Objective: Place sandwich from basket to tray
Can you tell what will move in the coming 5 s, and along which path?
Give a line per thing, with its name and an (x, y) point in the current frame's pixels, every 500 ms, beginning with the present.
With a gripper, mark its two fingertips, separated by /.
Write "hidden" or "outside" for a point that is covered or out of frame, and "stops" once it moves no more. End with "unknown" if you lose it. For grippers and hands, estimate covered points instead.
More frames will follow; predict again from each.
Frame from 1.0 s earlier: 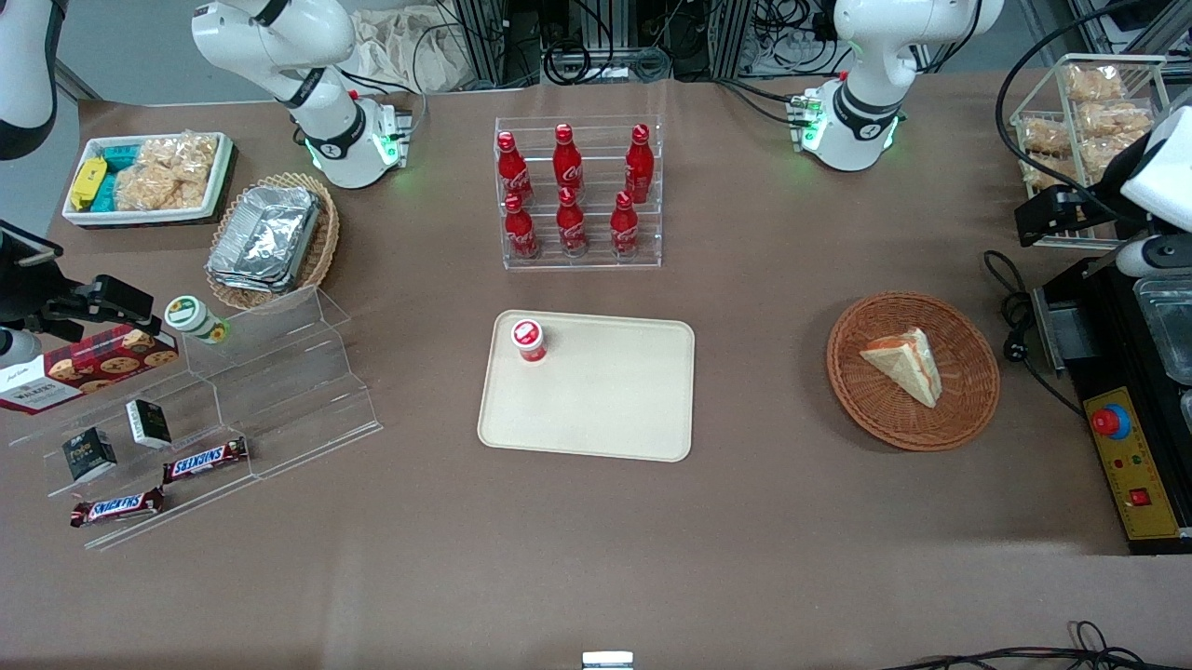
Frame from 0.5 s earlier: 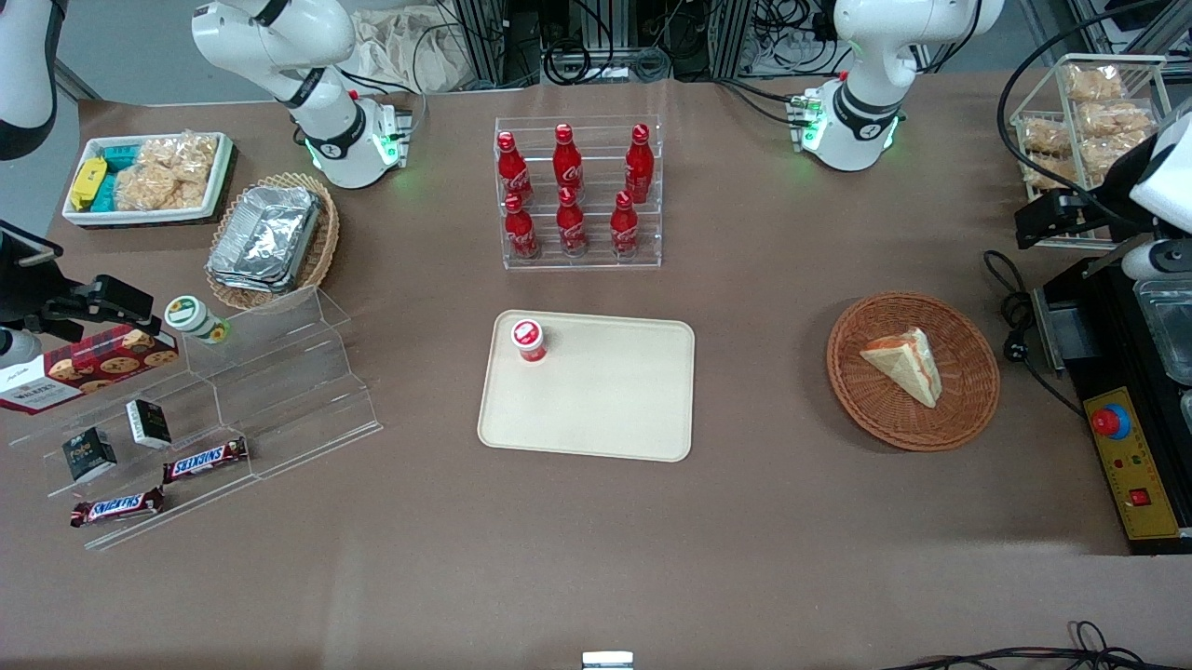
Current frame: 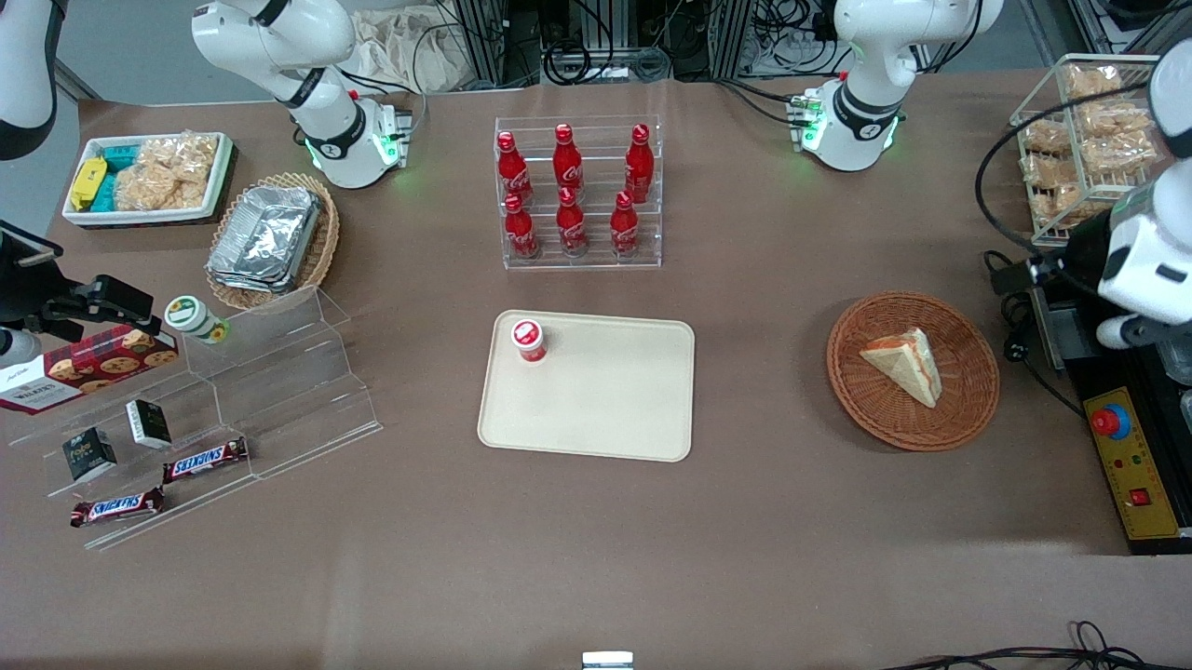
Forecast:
triangular wrapped sandwich: (905, 363) (905, 363) (905, 363) (905, 363) (905, 363) (901, 364) (804, 346) (713, 356) (672, 384) hidden (663, 393)
gripper: (998, 301)/(1066, 279) (958, 357)/(1003, 323) (932, 373)/(967, 337) (913, 381)/(945, 347) (906, 381)/(924, 355) (910, 379)/(923, 363) (799, 347)/(816, 339) (695, 340)/(712, 339) (669, 381)/(684, 381) (651, 390)/(677, 388) (720, 421)/(777, 400)

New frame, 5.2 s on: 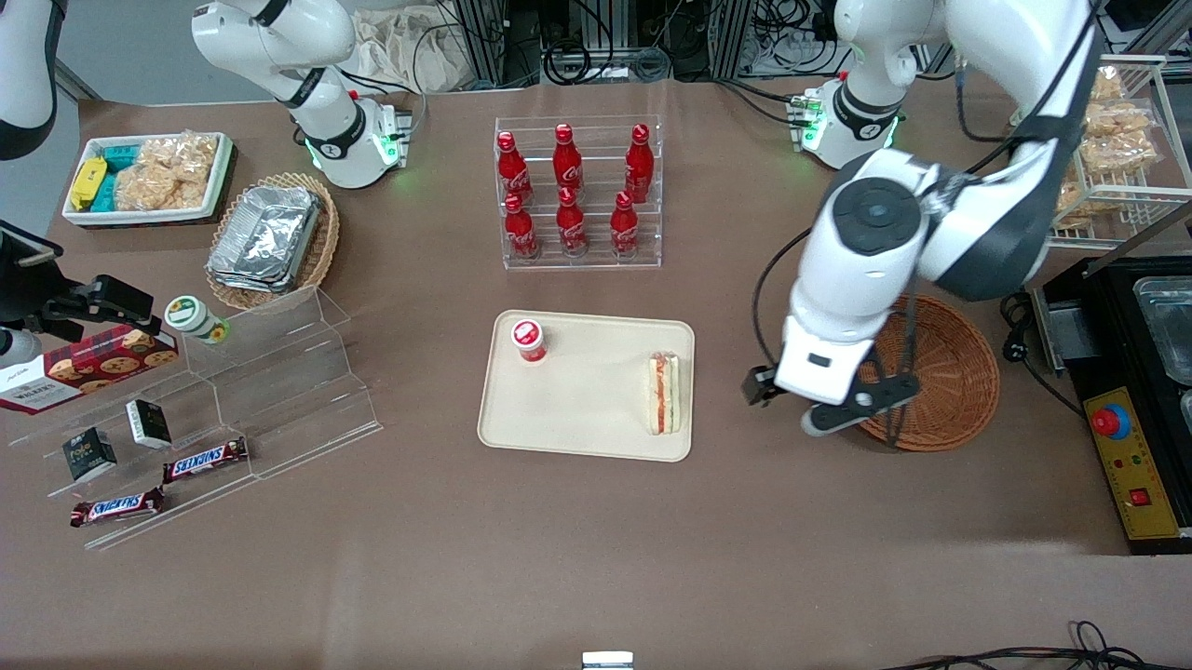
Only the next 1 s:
gripper: (769, 412)/(828, 389) (897, 363)/(967, 350) (1023, 298)/(1101, 289)

